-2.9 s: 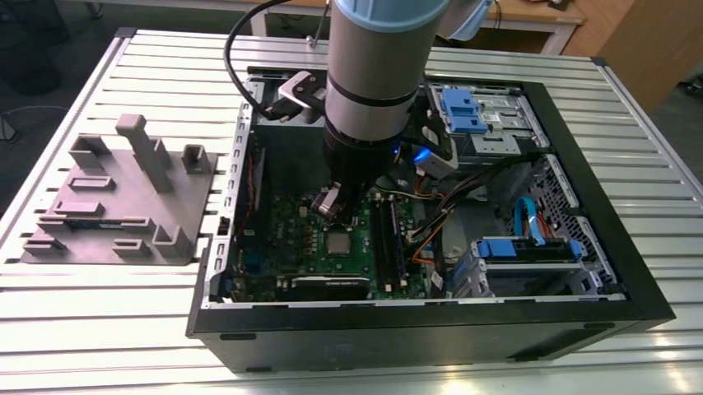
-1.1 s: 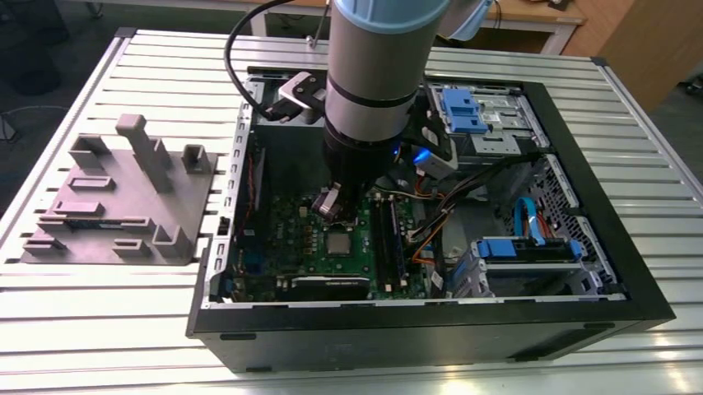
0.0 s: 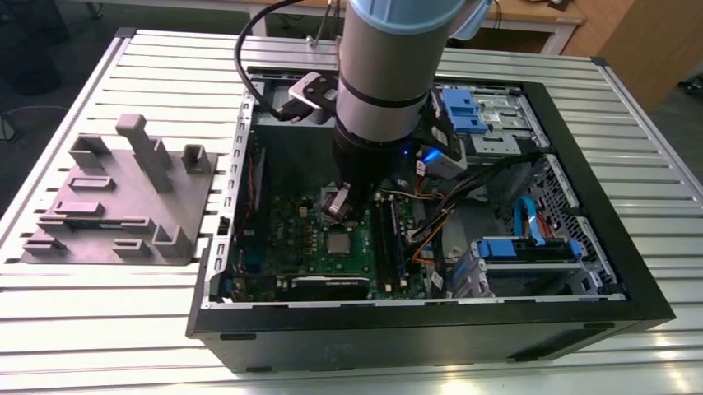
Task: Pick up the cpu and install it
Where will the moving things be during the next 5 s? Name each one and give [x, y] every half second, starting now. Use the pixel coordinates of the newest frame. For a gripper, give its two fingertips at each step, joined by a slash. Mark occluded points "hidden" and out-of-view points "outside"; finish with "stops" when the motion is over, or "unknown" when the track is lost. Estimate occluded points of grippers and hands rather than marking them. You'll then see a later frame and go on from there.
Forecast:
gripper: [358, 220]/[358, 220] [359, 220]/[359, 220] [359, 212]/[359, 212] [359, 210]/[358, 210] [358, 204]/[358, 204] [361, 206]/[361, 206] [365, 205]/[365, 206] stops

